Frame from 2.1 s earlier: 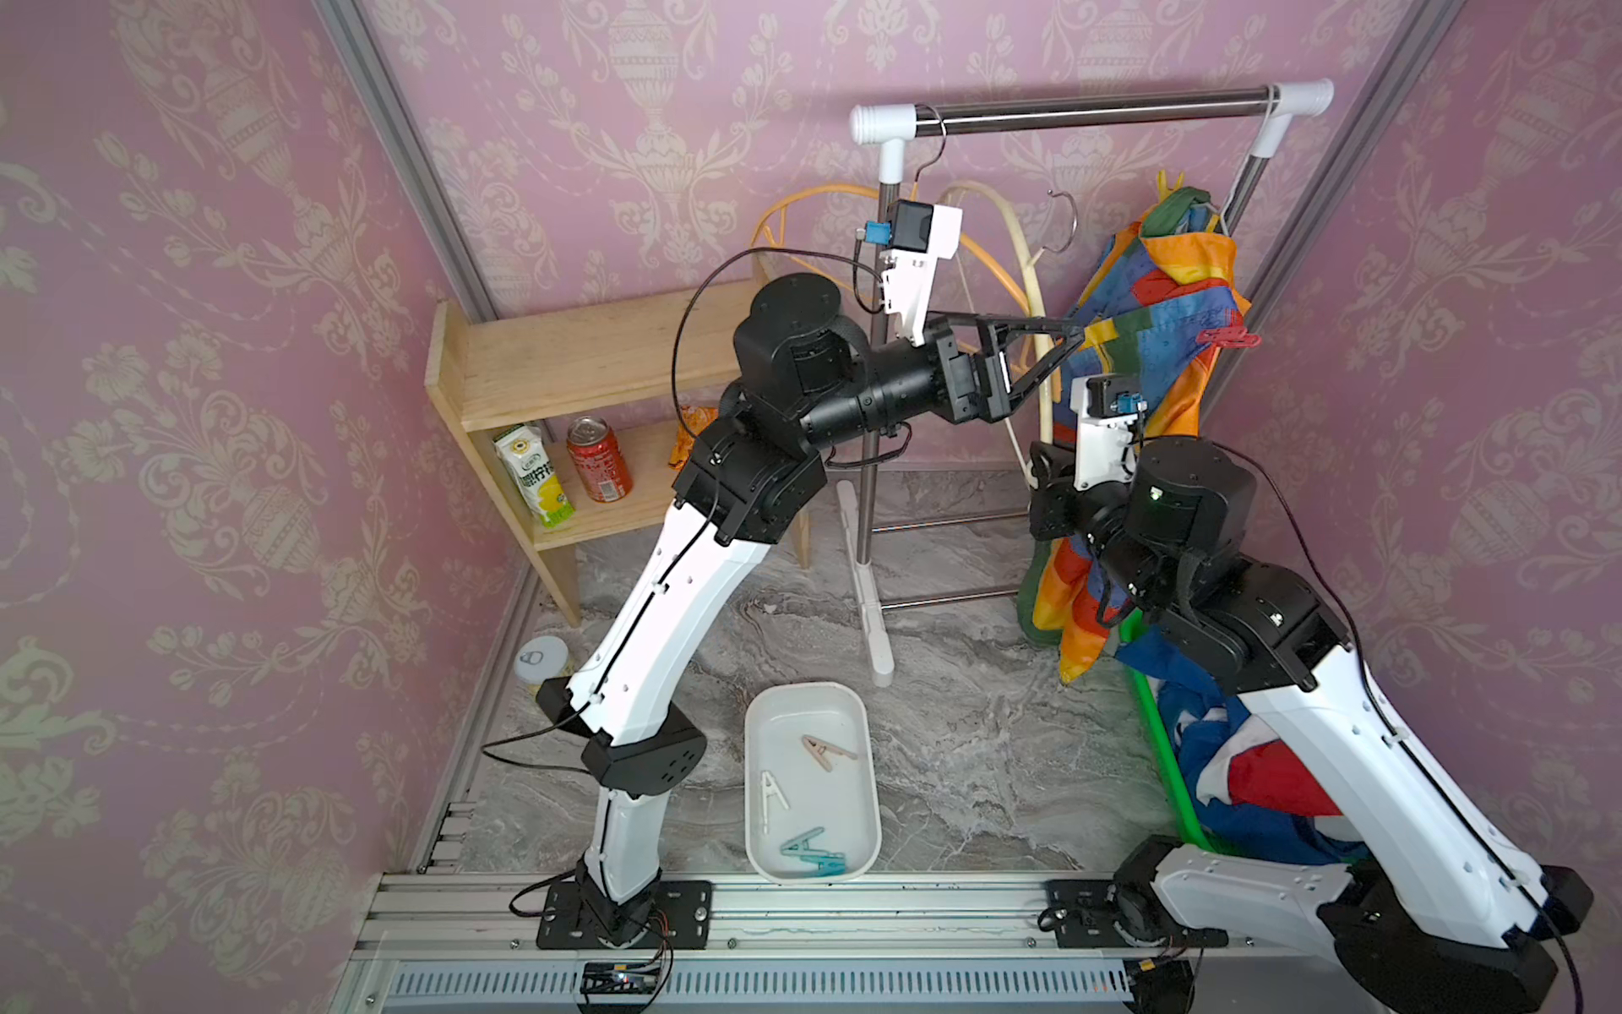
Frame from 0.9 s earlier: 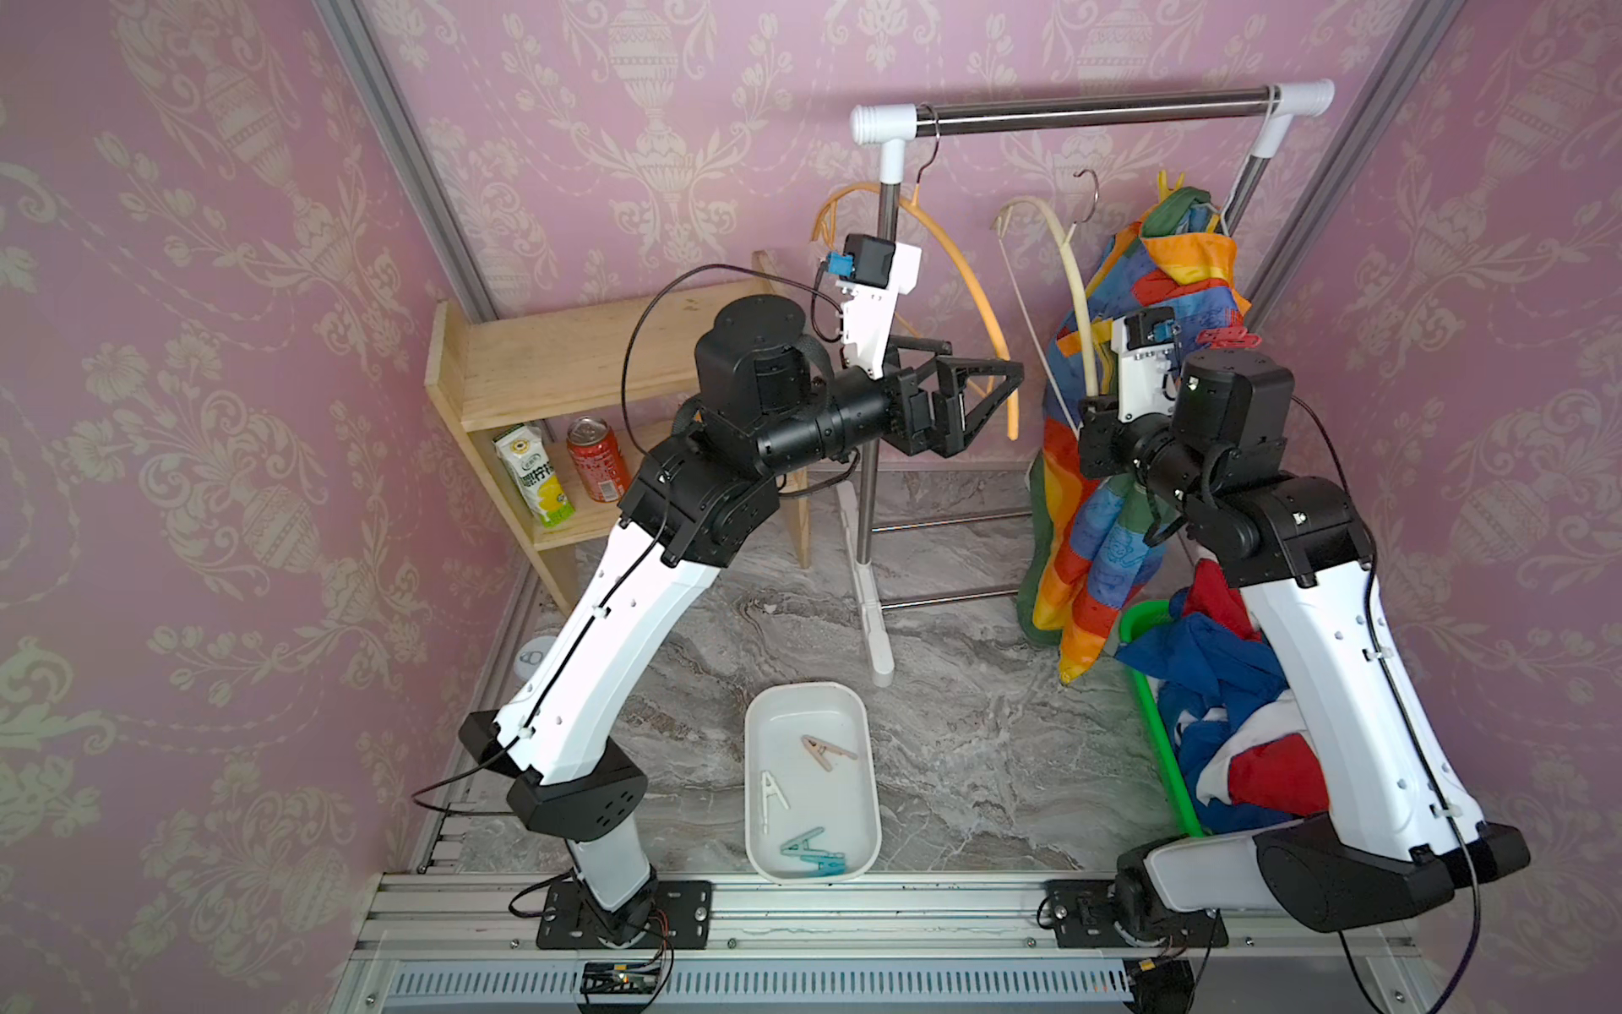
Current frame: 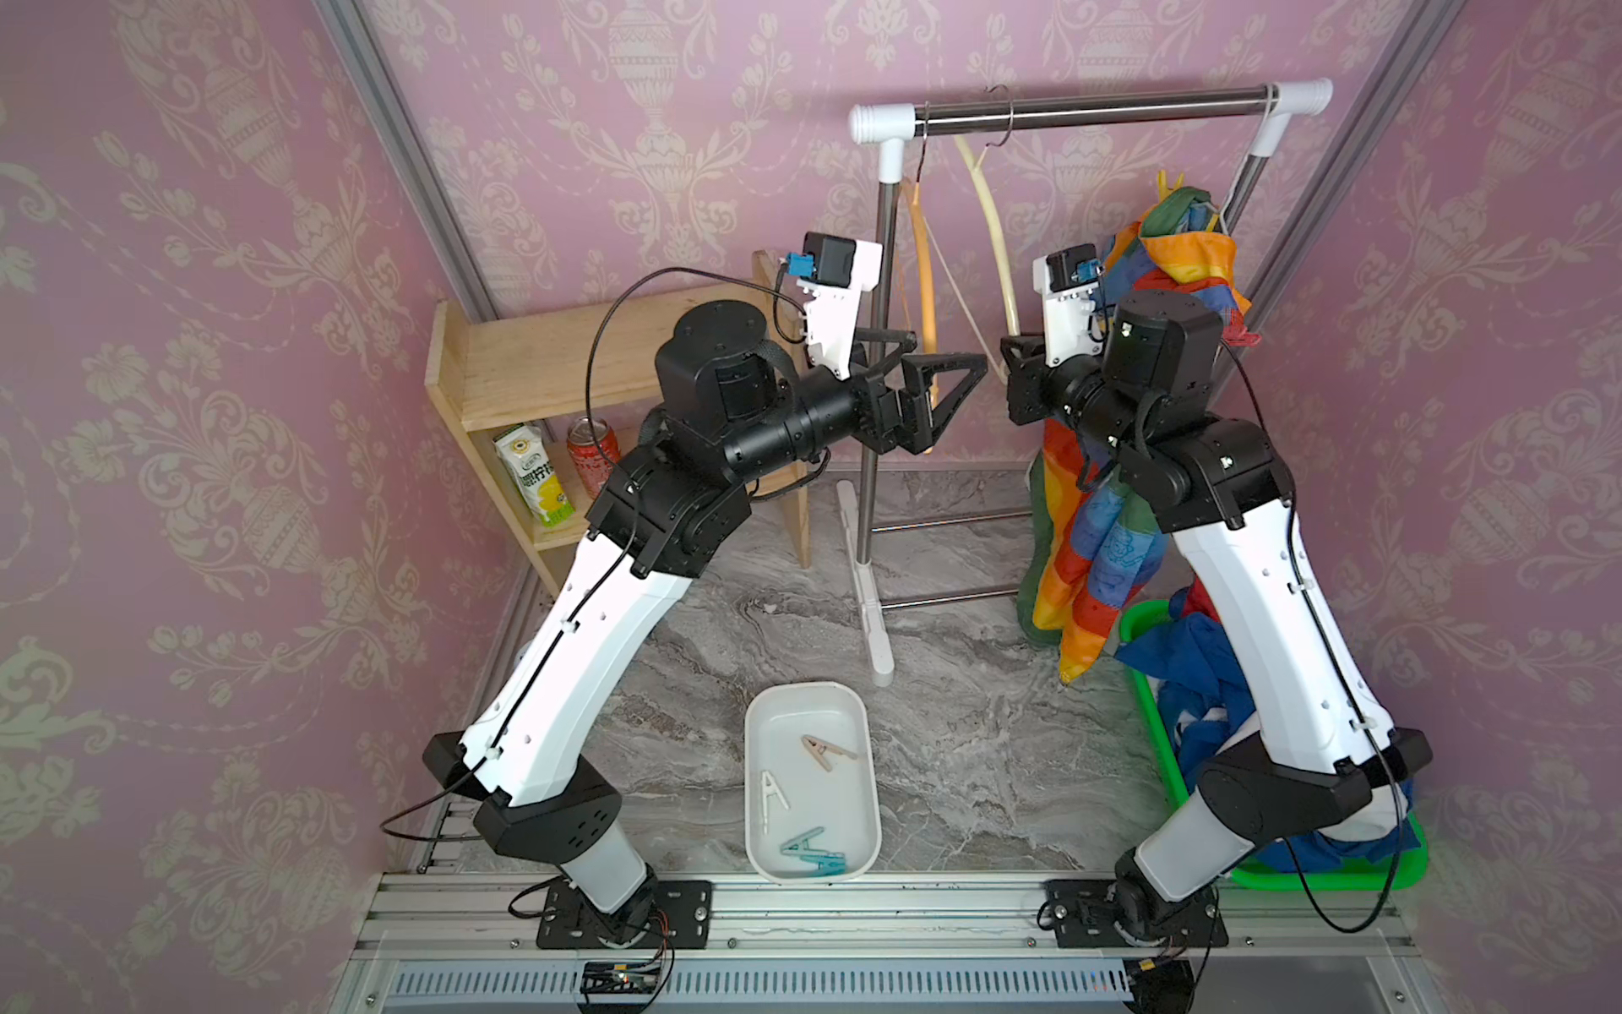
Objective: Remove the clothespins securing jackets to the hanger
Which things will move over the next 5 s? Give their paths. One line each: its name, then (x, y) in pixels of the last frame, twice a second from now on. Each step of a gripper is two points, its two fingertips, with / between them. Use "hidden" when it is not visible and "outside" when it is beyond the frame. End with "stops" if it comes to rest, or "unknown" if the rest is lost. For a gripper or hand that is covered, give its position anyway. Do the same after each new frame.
cream plastic hanger: (981, 231) (993, 250) (1034, 264) (1048, 265) (1046, 264) (1043, 265) (1036, 268) (1024, 273) (1023, 271) (1006, 269) (993, 269)
rainbow striped jacket: (1133, 418) (1133, 418) (1133, 418) (1133, 418) (1133, 418) (1133, 417) (1136, 419) (1163, 429) (1203, 421) (1163, 472) (1054, 542)
white wire hanger: (1211, 243) (1211, 243) (1211, 243) (1211, 243) (1211, 243) (1213, 242) (1217, 241) (1247, 232) (1296, 212) (1239, 284) (1072, 393)
red clothespin: (1229, 337) (1229, 337) (1229, 337) (1229, 337) (1229, 337) (1235, 336) (1251, 334) (1306, 328) (1371, 334) (1320, 408) (1158, 466)
yellow clothespin: (1168, 188) (1168, 188) (1168, 188) (1168, 188) (1168, 188) (1164, 188) (1161, 191) (1182, 193) (1214, 155) (1151, 218) hidden
robot's left gripper: (916, 341)/(983, 365) (895, 346)/(966, 376) (917, 342)/(986, 372) (935, 335)/(1000, 369) (932, 344)/(996, 381) (905, 332)/(969, 368) (892, 330)/(954, 364) (898, 319)/(956, 352) (911, 283)/(968, 320) (1018, 283)/(1053, 291) (1100, 389)/(1148, 392)
robot's right gripper: (1004, 339)/(1012, 336) (1012, 354)/(1020, 352) (1151, 397)/(1216, 395) (1234, 411)/(1325, 429) (1230, 379)/(1309, 400) (1177, 365)/(1233, 380) (1208, 359)/(1208, 360) (1269, 362)/(1270, 362) (1312, 352)/(1314, 352) (1256, 434)/(1257, 434) (1135, 492)/(1136, 492)

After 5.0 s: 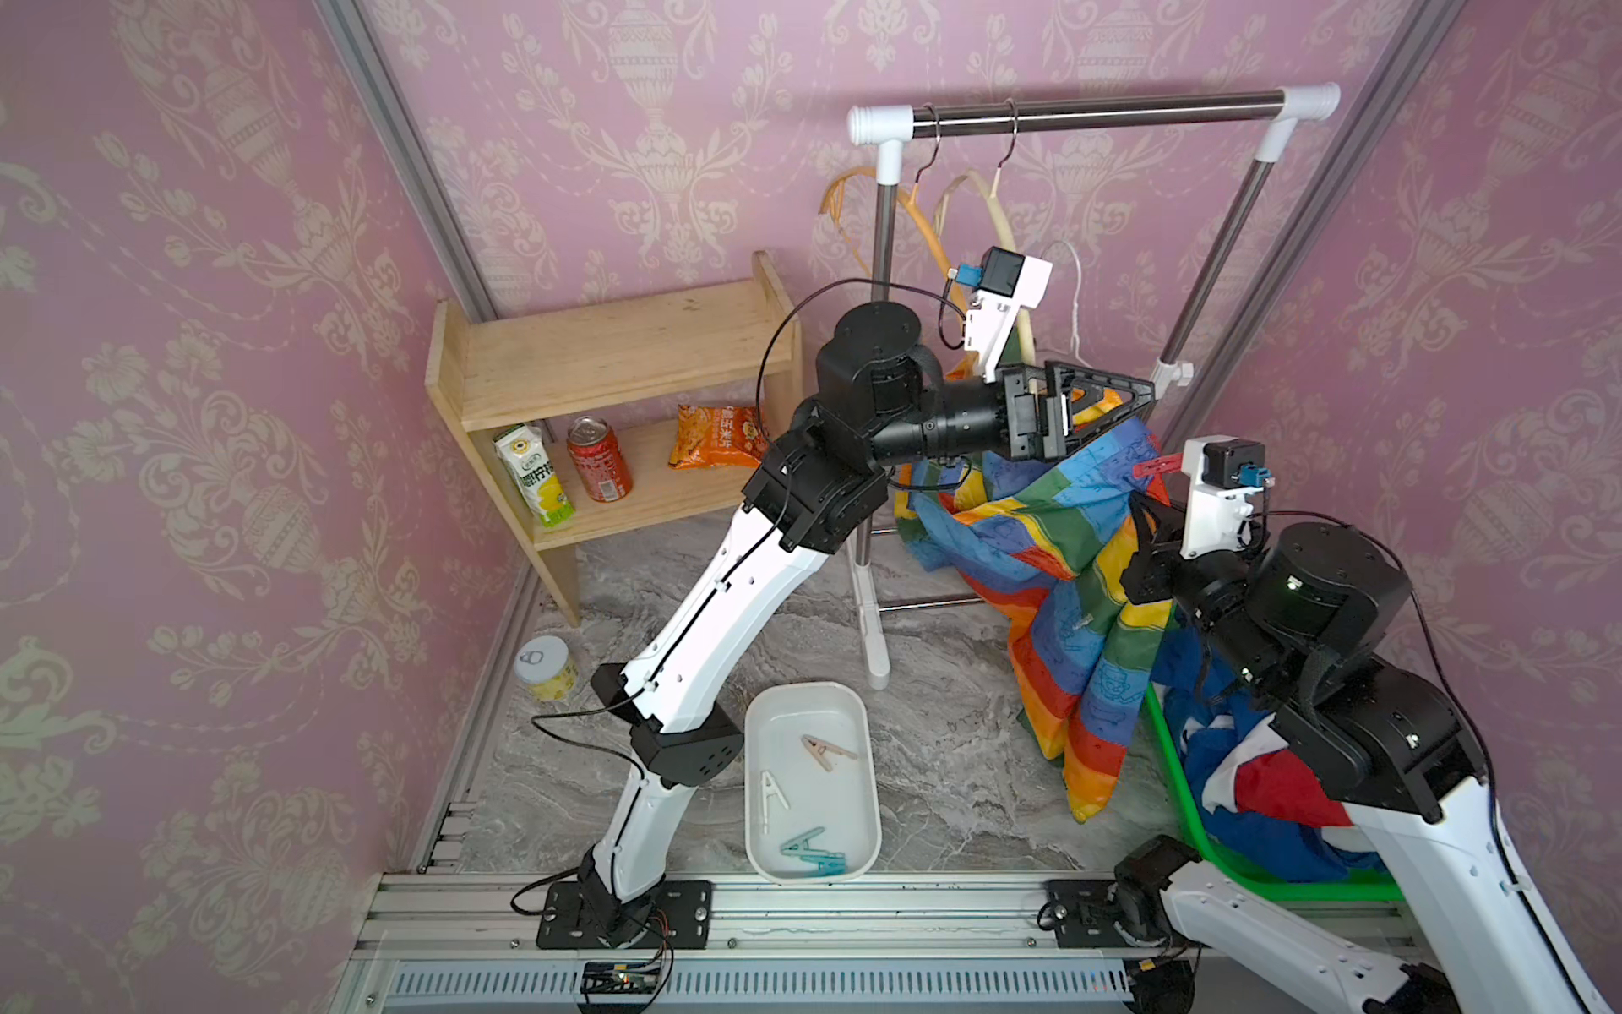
rainbow striped jacket: (1054, 542) (1104, 552) (1078, 560) (1056, 557) (1045, 542) stops
white wire hanger: (1072, 393) (1144, 368) (1087, 404) (1079, 407) (1088, 403) (1095, 403) stops
red clothespin: (1158, 466) (1239, 485) (1183, 493) (1151, 502) (1118, 515) (1107, 517) (1090, 525) stops
yellow clothespin: hidden (1050, 300) (989, 338) (993, 329) (1038, 273) (1060, 272) (1082, 274) (1082, 276) (1091, 270) (1101, 263) (1110, 256)
robot's left gripper: (1100, 389)/(1148, 392) (1120, 450)/(1188, 457) (1119, 447)/(1189, 452) (1146, 450)/(1150, 450) (1118, 457)/(1124, 458) (1121, 460)/(1126, 461) (1129, 479)/(1134, 480) (1118, 475)/(1123, 476) stops
robot's right gripper: (1134, 492)/(1135, 492) (1192, 505)/(1192, 505) (1136, 519)/(1137, 518) (1106, 536)/(1107, 536) (1179, 520)/(1239, 503) (1106, 526)/(1150, 515) (1109, 507)/(1128, 503) (1097, 522)/(1112, 520) (1094, 528)/(1104, 527) (1088, 528)/(1094, 528) (1092, 546)/(1105, 547)

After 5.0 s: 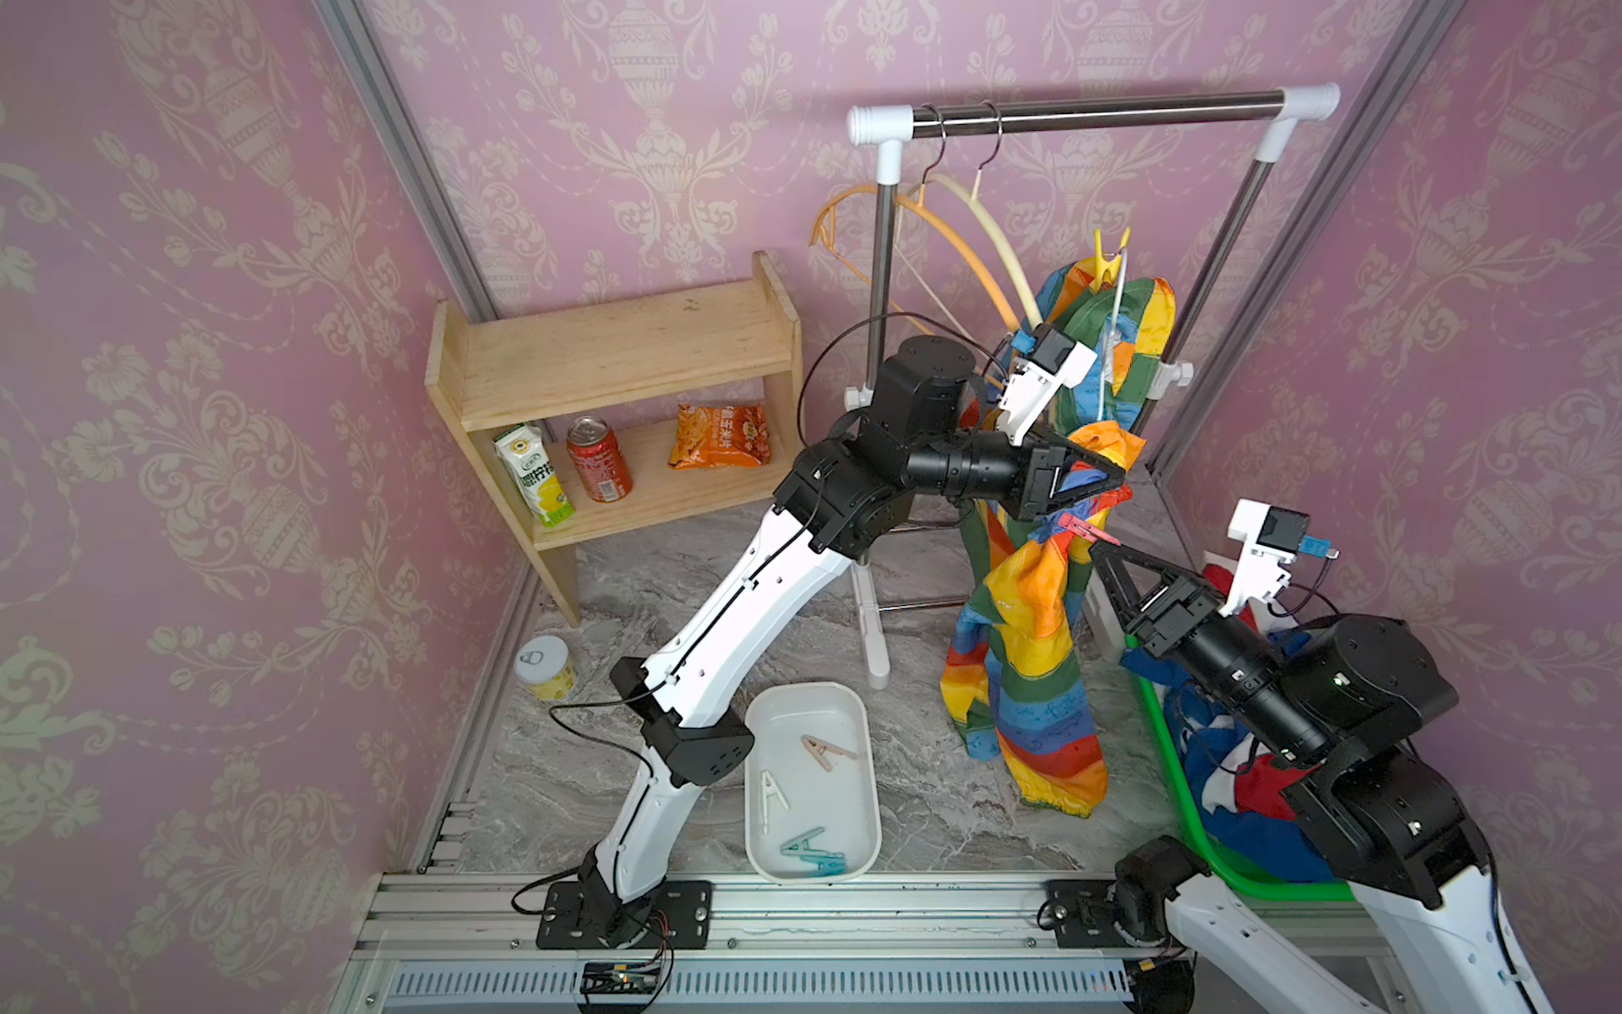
rainbow striped jacket: (1049, 535) (1051, 531) (1053, 528) (1054, 525) (1056, 525) (1054, 521) (1048, 511) (1038, 508) (1030, 504) (1026, 513) (1025, 548)
white wire hanger: (1105, 395) (1105, 392) (1105, 389) (1105, 385) (1105, 385) (1097, 382) (1076, 374) (1067, 372) (1063, 370) (1065, 393) (1076, 447)
red clothespin: (1080, 527) (1076, 525) (1073, 522) (1071, 520) (1089, 529) (1042, 569) (896, 655) (839, 716) (807, 764) (798, 791) (798, 791)
yellow clothespin: (1110, 256) (1114, 251) (1119, 246) (1123, 241) (1123, 239) (1113, 237) (1089, 234) (1078, 232) (1072, 229) (1086, 251) (1130, 333)
robot's left gripper: (1118, 475)/(1122, 477) (1118, 471)/(1121, 473) (1116, 466)/(1119, 468) (1116, 467)/(1120, 470) (1117, 467)/(1120, 470) (1108, 460)/(1111, 462) (1087, 454)/(1090, 456) (1075, 450)/(1078, 452) (1069, 447)/(1073, 450) (1067, 457)/(1071, 460) (1056, 549)/(1059, 553)
robot's right gripper: (1092, 546)/(1105, 547) (1090, 543)/(1093, 545) (1087, 539)/(1090, 540) (1080, 528)/(1083, 528) (1099, 536)/(1100, 536) (1152, 558)/(1155, 557) (915, 638)/(918, 634) (841, 714)/(846, 710) (805, 726)/(830, 702) (1055, 572)/(1088, 546) (1173, 378)/(1246, 390)

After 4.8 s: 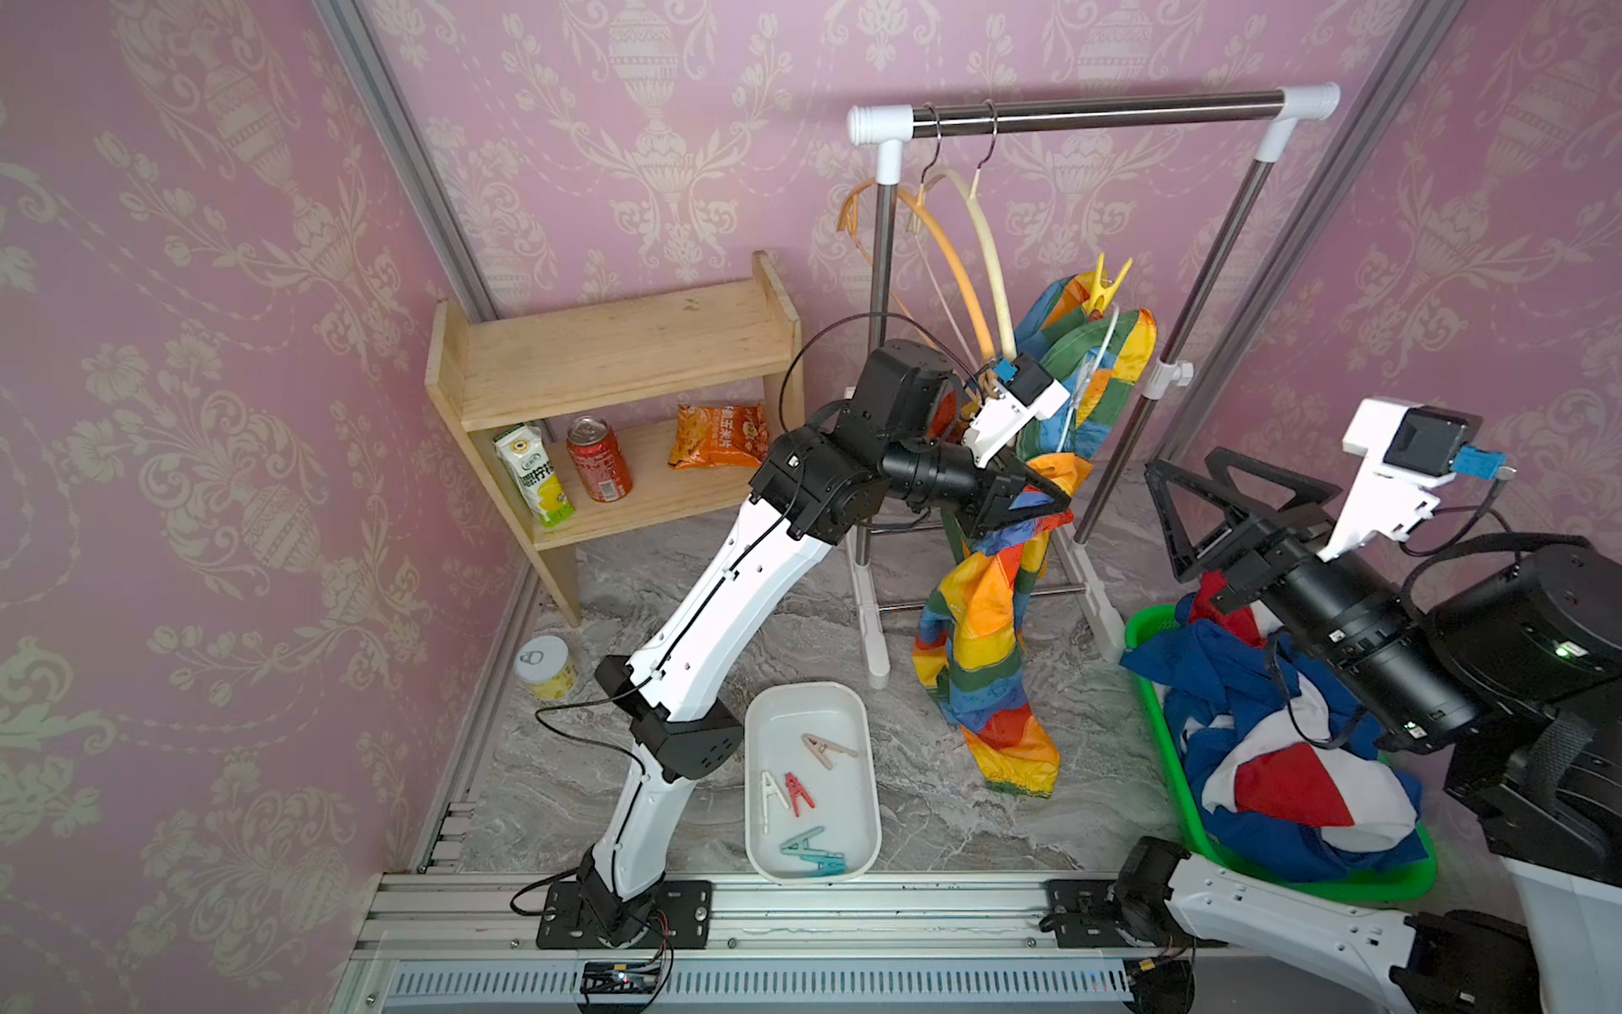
rainbow striped jacket: (1021, 525) (1030, 575) (1036, 619) (1031, 623) (1026, 628) (1021, 631) (1021, 631) (1021, 631) (1025, 623) (1048, 578) (1069, 542)
white wire hanger: (1070, 423) (1083, 474) (1093, 518) (1083, 526) (1073, 533) (1064, 540) (1064, 540) (1066, 539) (1077, 529) (1112, 467) (1135, 412)
yellow clothespin: (1105, 284) (1158, 389) (1203, 481) (1194, 499) (1186, 517) (1178, 533) (1177, 534) (1179, 533) (1226, 513) (1162, 614) (1097, 675)
robot's left gripper: (1064, 500)/(1066, 504) (1044, 569)/(1047, 574) (1018, 551)/(1020, 557) (988, 552)/(990, 558) (983, 551)/(985, 557) (981, 548)/(983, 554) (982, 547)/(983, 553) (982, 548)/(983, 554) (991, 542)/(992, 548) (1024, 490)/(1026, 496) (1043, 449)/(1047, 455)
robot's right gripper: (1145, 469)/(1199, 456) (1248, 344)/(1312, 384) (1261, 467)/(1304, 524) (1205, 494)/(1215, 558) (1193, 481)/(1194, 540) (1183, 487)/(1182, 539) (1182, 507)/(1181, 528) (1185, 513)/(1184, 526) (1265, 474)/(1264, 486) (1201, 554)/(1203, 560) (1120, 644)/(1122, 648)

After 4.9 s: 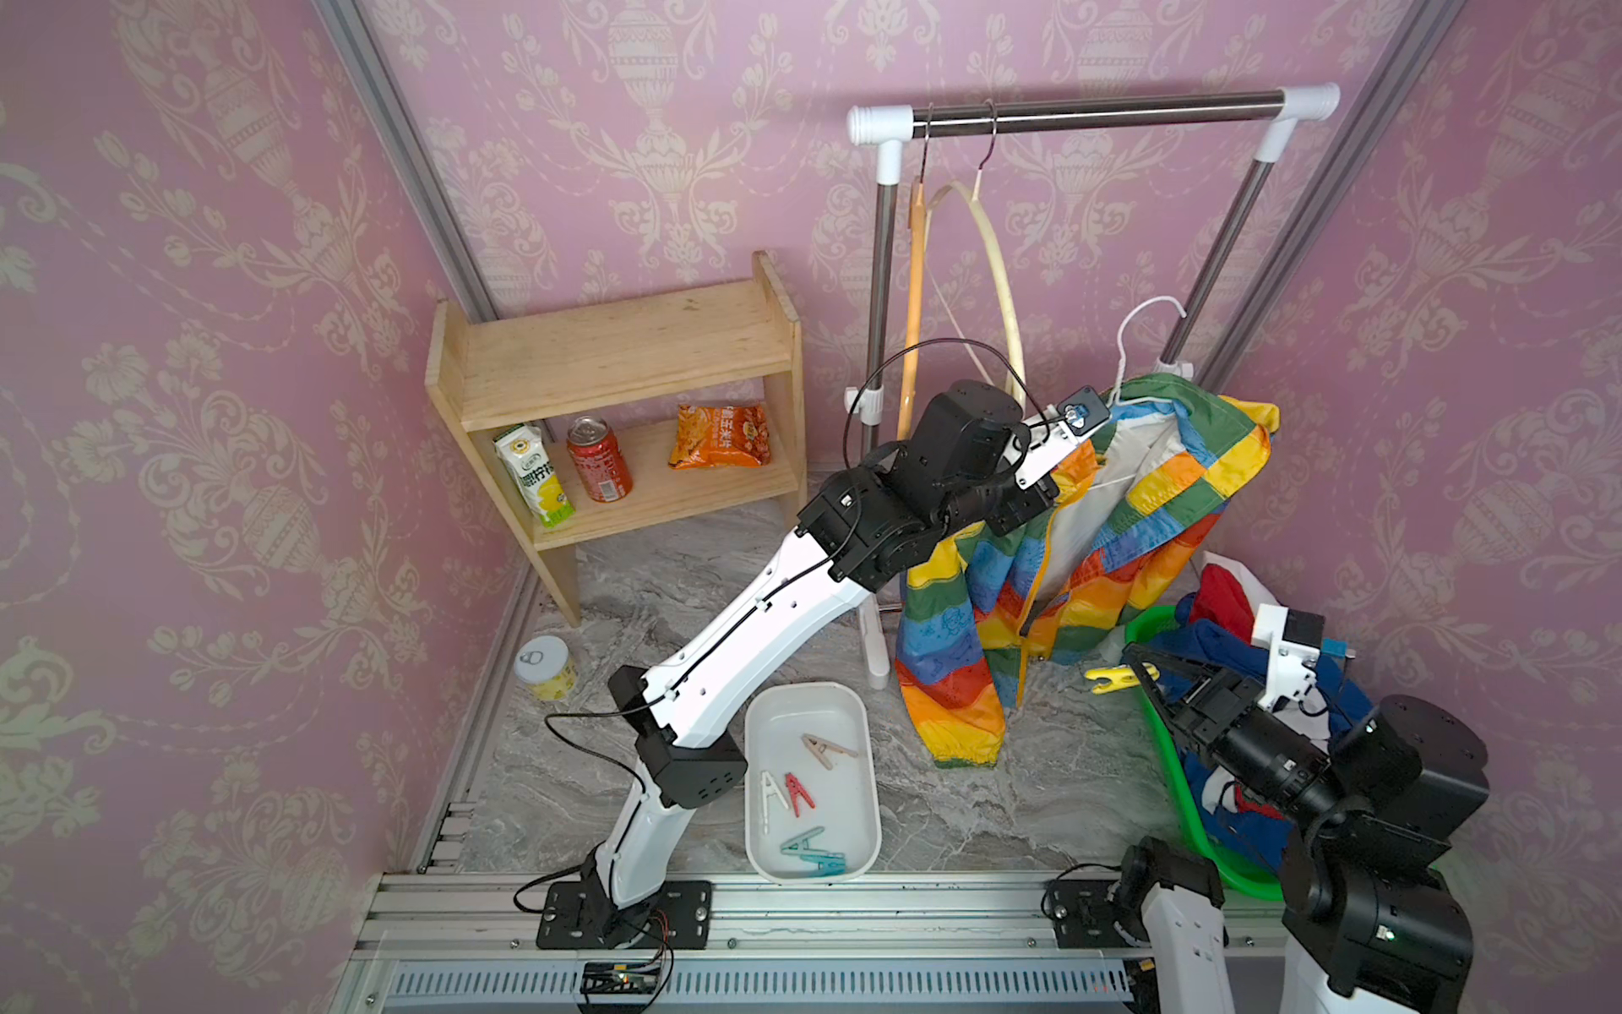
rainbow striped jacket: (1067, 542) (1080, 537) (1078, 533) (1069, 530) (1067, 516) (1062, 518) (1061, 533) (1077, 552) (1107, 562) (1164, 562) (1181, 557)
white wire hanger: (1133, 413) (1146, 406) (1137, 399) (1121, 400) (1131, 380) (1137, 379) (1142, 401) (1162, 435) (1173, 453) (1188, 464) (1189, 477)
yellow clothespin: (1115, 677) (983, 667) (876, 722) (826, 727) (803, 722) stops
robot's left gripper: (1042, 450)/(1046, 455) (1053, 448)/(1058, 453) (1045, 438)/(1049, 443) (1034, 438)/(1038, 443) (1030, 431)/(1034, 437) (1036, 415)/(1040, 421) (1038, 431)/(1042, 437) (1056, 459)/(1059, 465) (1065, 476)/(1068, 484) (1061, 453)/(1062, 460) (1055, 455)/(1056, 463)
robot's right gripper: (1124, 645)/(1126, 649) (976, 636)/(981, 637) (857, 693)/(863, 691) (807, 702)/(820, 696) (835, 667)/(871, 646) (1093, 537)/(1176, 537) (1164, 519)/(1267, 544) (1135, 501)/(1230, 520) (1310, 522)/(1311, 523) (1453, 456)/(1455, 457) (1485, 433)/(1488, 433)

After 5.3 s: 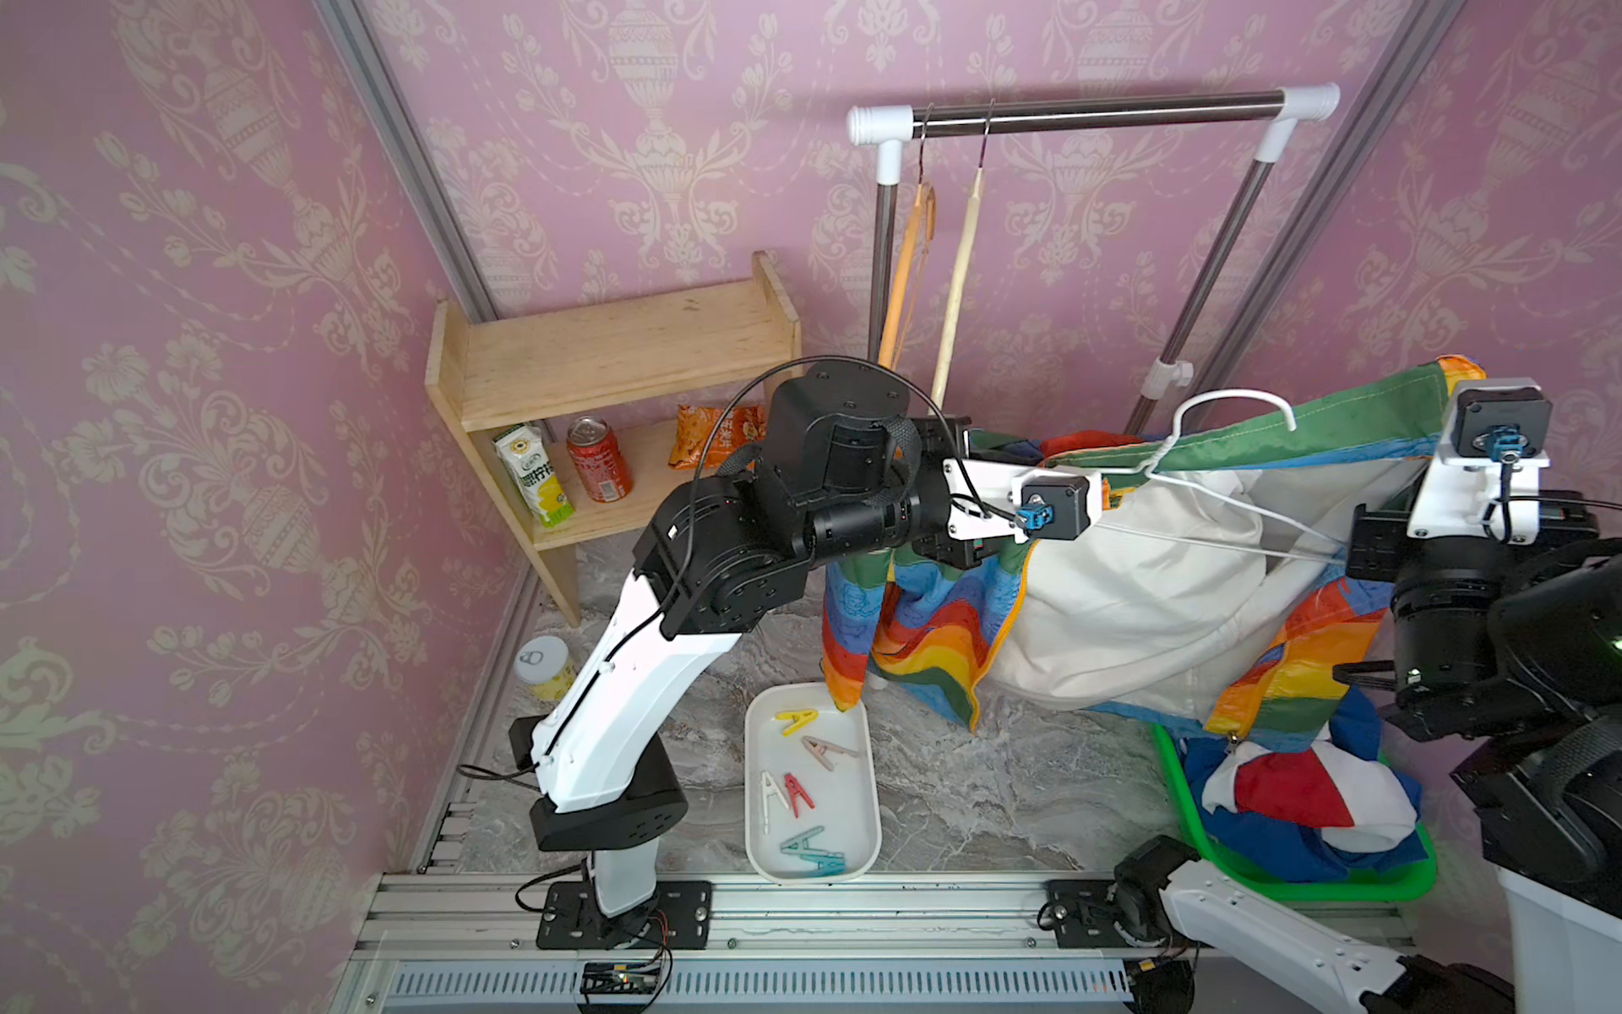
rainbow striped jacket: (1153, 563) (1106, 571) (1049, 575) (1065, 573) (1137, 559) (1208, 545) (1214, 545) (1210, 543) (1203, 545) (1203, 531) (1176, 522)
white wire hanger: (1181, 497) (1153, 528) (1143, 510) (1183, 452) (1277, 402) (1372, 352) (1414, 334) (1418, 324) (1421, 312) (1401, 281) (1396, 271)
robot's left gripper: (1039, 461)/(1040, 470) (1023, 484)/(1022, 493) (1027, 483)/(1026, 491) (1021, 417)/(1022, 426) (1152, 356)/(1156, 365) (1283, 360)/(1289, 368) (1278, 369)/(1284, 376) (1283, 364)/(1289, 371) (1278, 345)/(1285, 352) (1264, 333)/(1270, 340) (1241, 314)/(1248, 319)
robot's right gripper: (1440, 442)/(1442, 442) (1388, 445)/(1394, 445) (1265, 456)/(1266, 456) (1194, 502)/(1194, 502) (1253, 521)/(1254, 521) (1302, 484)/(1304, 484) (1233, 545)/(1242, 546) (1189, 539)/(1229, 551) (1171, 591)/(1218, 592) (1155, 600)/(1190, 602) (1026, 573)/(1059, 550)

